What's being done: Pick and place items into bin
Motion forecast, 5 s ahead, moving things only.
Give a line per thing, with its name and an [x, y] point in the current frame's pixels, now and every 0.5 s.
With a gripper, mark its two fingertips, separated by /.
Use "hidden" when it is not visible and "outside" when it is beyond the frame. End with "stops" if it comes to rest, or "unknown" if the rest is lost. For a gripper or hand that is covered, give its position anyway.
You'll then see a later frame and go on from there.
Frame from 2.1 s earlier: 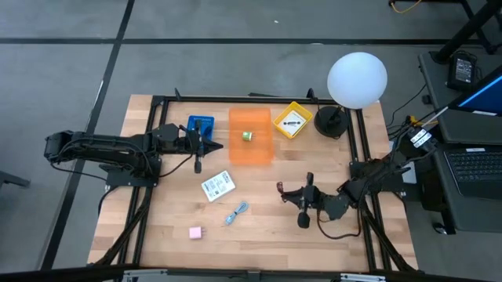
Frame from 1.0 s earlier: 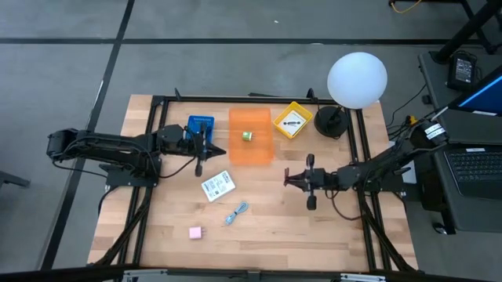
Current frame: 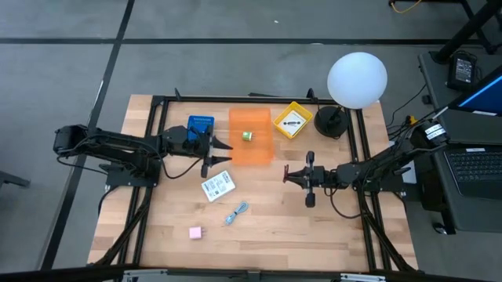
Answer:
red pen: [285, 174] [276, 169] [259, 167] [243, 165] [235, 161] [232, 156] [232, 153] [232, 153] [232, 154] [232, 154] [226, 150]
robot's right gripper: [285, 177]/[285, 177] [277, 174]/[277, 174] [260, 172]/[260, 172] [244, 169]/[244, 169] [236, 165]/[236, 165] [233, 159]/[233, 159] [233, 155]/[233, 155] stops

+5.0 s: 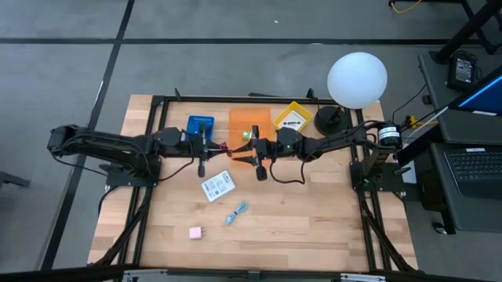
red pen: [226, 150] [217, 149] [209, 148] [206, 138] [200, 133] stops
robot's left gripper: [228, 150]/[228, 150] [218, 149]/[218, 149] [211, 149]/[211, 150] [208, 138]/[208, 139] [200, 132]/[201, 132] [204, 122]/[204, 123] [200, 122]/[200, 122] [201, 124]/[202, 125] [202, 129]/[203, 129] stops
robot's right gripper: [234, 158]/[233, 153] [245, 162]/[244, 154] [258, 165]/[258, 164] [260, 151]/[260, 151] [261, 142]/[261, 142] stops

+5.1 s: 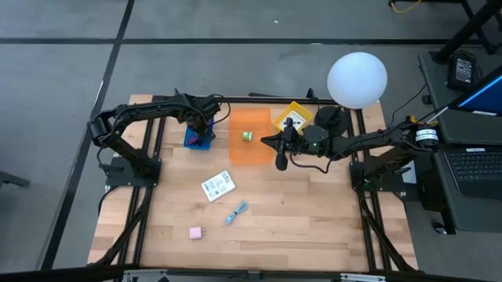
robot's left gripper: [199, 128]/[202, 132] [195, 126]/[197, 129] [193, 129]/[194, 133] [199, 153]/[199, 157] [205, 170]/[205, 171] [203, 178]/[203, 178] [204, 197]/[204, 197] [194, 221]/[194, 221] [191, 231]/[192, 233] [191, 228]/[193, 235] [193, 223]/[195, 237]
robot's right gripper: [262, 139]/[262, 139] [262, 139]/[262, 139] [261, 141]/[261, 141] [259, 157]/[259, 157] [260, 167]/[260, 167] [261, 169]/[261, 169] [262, 170]/[262, 170] [265, 182]/[265, 181] stops

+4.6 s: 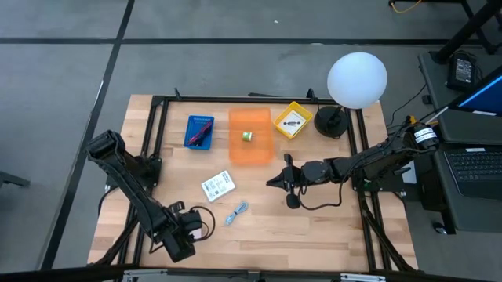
pink charger plug: [195, 233] [195, 233] hidden hidden hidden hidden hidden hidden [201, 210] [207, 201] [214, 192]
robot's left gripper: [191, 227]/[193, 236] [193, 223]/[195, 237] [194, 223]/[196, 237] [195, 228]/[196, 241] [196, 227]/[197, 240] [198, 228]/[197, 241] [198, 229]/[197, 240] [196, 223]/[196, 234] [196, 202]/[197, 214] [199, 192]/[199, 202] [214, 188]/[213, 198]

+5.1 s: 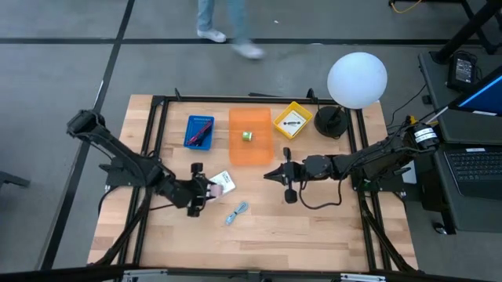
pink charger plug: [216, 190] [228, 183] [235, 176] [238, 168] [242, 151] [245, 145] [249, 146] stops
robot's left gripper: [217, 186]/[216, 196] [230, 178]/[228, 189] [238, 172]/[236, 183] [239, 161]/[238, 172] [241, 144]/[243, 155] [244, 141]/[246, 150] [248, 139]/[249, 148] [247, 143]/[248, 152] [248, 140]/[249, 151] [238, 137]/[239, 148] [223, 153]/[224, 164]
robot's right gripper: [264, 177]/[264, 177] [264, 177]/[264, 177] [264, 177]/[264, 176] [264, 176]/[264, 176] [263, 176]/[263, 176] [263, 171]/[263, 171] [263, 162]/[263, 161] [262, 157]/[262, 157] stops

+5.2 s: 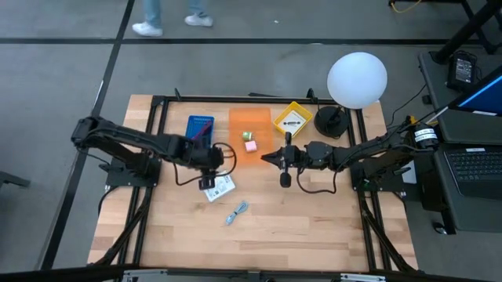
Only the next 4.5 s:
robot's left gripper: [217, 161]/[218, 172] [205, 174]/[206, 184] [201, 176]/[202, 184] [203, 176]/[204, 181] [203, 181]/[203, 181] [204, 183]/[204, 183] stops
robot's right gripper: [262, 157]/[262, 157] [261, 166]/[261, 166] [259, 180]/[259, 180] [257, 182]/[257, 182] [257, 182]/[257, 182] [257, 182]/[257, 182] [257, 182]/[257, 182] [257, 182]/[257, 182] [255, 182]/[255, 182] [253, 185]/[253, 185]

